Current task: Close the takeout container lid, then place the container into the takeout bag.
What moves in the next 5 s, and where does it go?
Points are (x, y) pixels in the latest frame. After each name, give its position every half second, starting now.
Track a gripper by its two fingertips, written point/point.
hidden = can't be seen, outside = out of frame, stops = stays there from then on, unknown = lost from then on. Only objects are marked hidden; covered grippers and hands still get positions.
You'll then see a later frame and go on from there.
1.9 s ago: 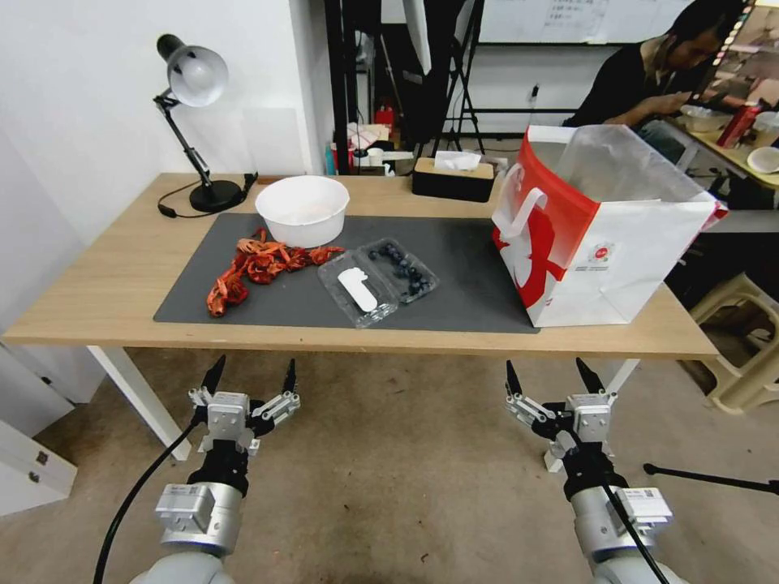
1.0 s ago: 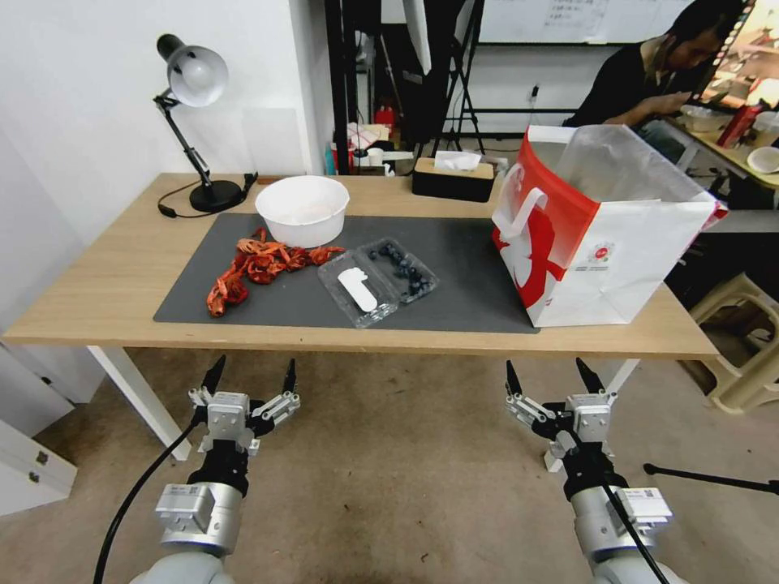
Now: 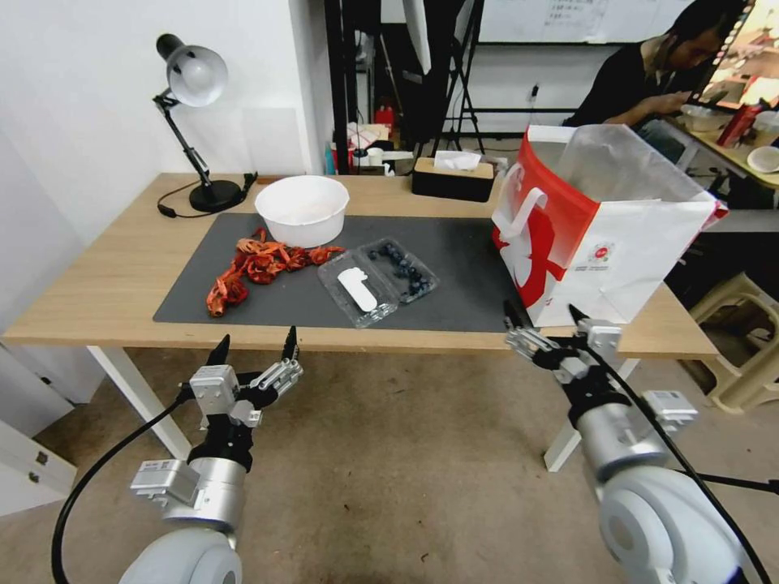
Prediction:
clear plastic blueberry container: (379, 281) (379, 281) (379, 281) (379, 281) (379, 281) (380, 280) (390, 274) (399, 267) stops
robot's left gripper: (231, 337)/(293, 329) (224, 341)/(287, 332) (220, 345)/(283, 336) stops
robot's right gripper: (563, 304)/(502, 301) (511, 285)/(460, 284) (482, 275)/(435, 274) (469, 269)/(423, 269) (475, 272)/(429, 273) (475, 275)/(429, 277) (484, 286)/(437, 286) (480, 291)/(433, 291) (481, 258)/(432, 256) (517, 261)/(454, 270) (560, 323)/(489, 328)

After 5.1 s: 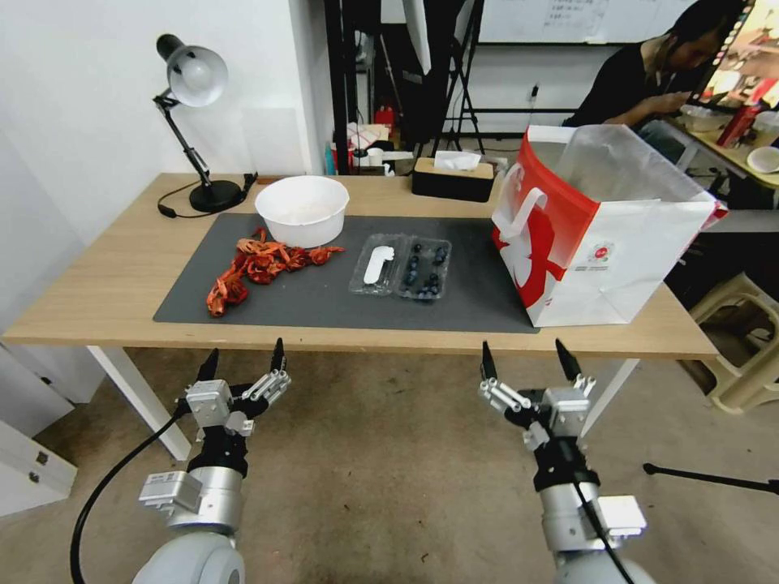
clear plastic blueberry container: (402, 266) (402, 266) (402, 266) (402, 266) (402, 266) (402, 266) (402, 266) (404, 264) (412, 258) (424, 260) (427, 262)
robot's left gripper: (220, 351)/(281, 341) (224, 350)/(285, 340) (274, 325)/(322, 315) (333, 314)/(357, 284) (377, 301)/(391, 259) (384, 304)/(399, 263) (380, 295)/(395, 255) (376, 279)/(404, 250) (385, 253)/(421, 235) (411, 254)/(444, 229) (433, 271)/(456, 239)
robot's right gripper: (555, 341)/(485, 344) (549, 355)/(480, 357) (549, 357)/(482, 358) (565, 362)/(497, 360) (574, 365)/(506, 360) (582, 361)/(513, 356) (583, 362)/(514, 356) (582, 363)/(513, 357) (582, 364)/(513, 358) (585, 365)/(515, 360) (587, 360)/(518, 353)

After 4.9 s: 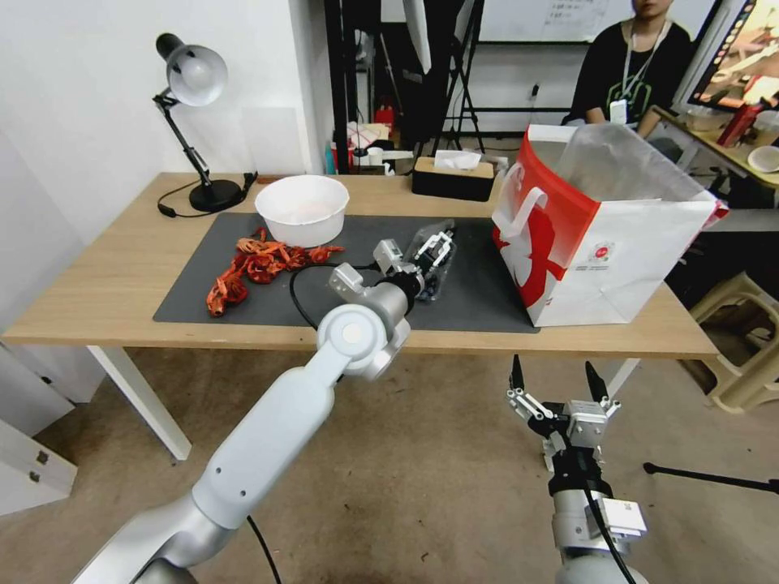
robot's left gripper: (433, 267)/(457, 232) (436, 277)/(449, 260) (440, 278)/(440, 277) (439, 279)/(439, 279) (437, 281)/(437, 281) (435, 281)/(435, 281) (434, 282)/(434, 282) (429, 279)/(429, 279) (392, 263)/(396, 262) (323, 264)/(356, 267) (252, 296)/(306, 299)
robot's right gripper: (586, 363)/(517, 357) (587, 336)/(522, 326) (566, 314)/(518, 295) (518, 287)/(482, 264) (483, 276)/(452, 251) (462, 271)/(434, 249) (445, 271)/(433, 261) (438, 269)/(438, 269) stops

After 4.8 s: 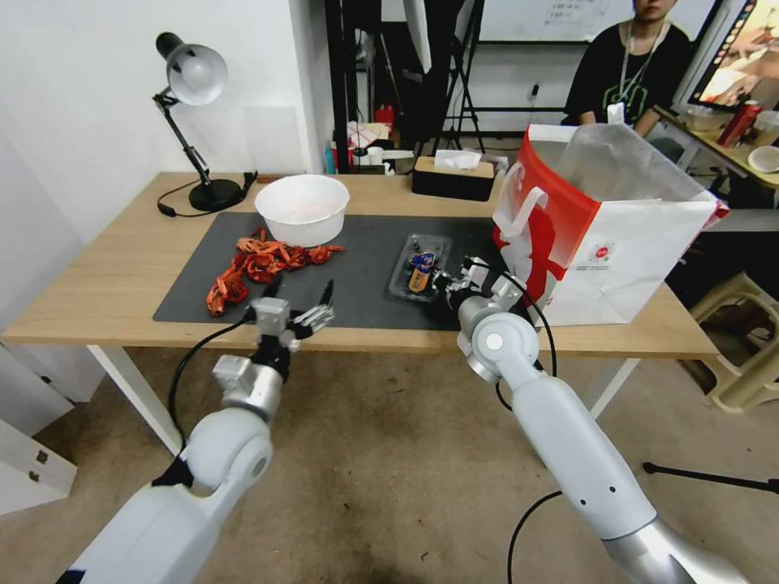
clear plastic blueberry container: (421, 268) (423, 267) (431, 233) (471, 164) (585, 90) hidden hidden hidden hidden hidden hidden
robot's left gripper: (280, 279)/(330, 284) (230, 326)/(286, 326) (226, 347)/(281, 346) (223, 345)/(279, 343) (230, 340)/(286, 339) stops
robot's right gripper: (434, 269)/(434, 269) (437, 268)/(437, 268) (435, 251)/(435, 251) (478, 156)/(478, 155) (643, 85)/(643, 85) (640, 134)/(632, 125) (663, 84)/(643, 47) (554, 162)/(507, 165) (538, 263)/(480, 277) (544, 327)/(484, 333) (549, 343)/(488, 347)

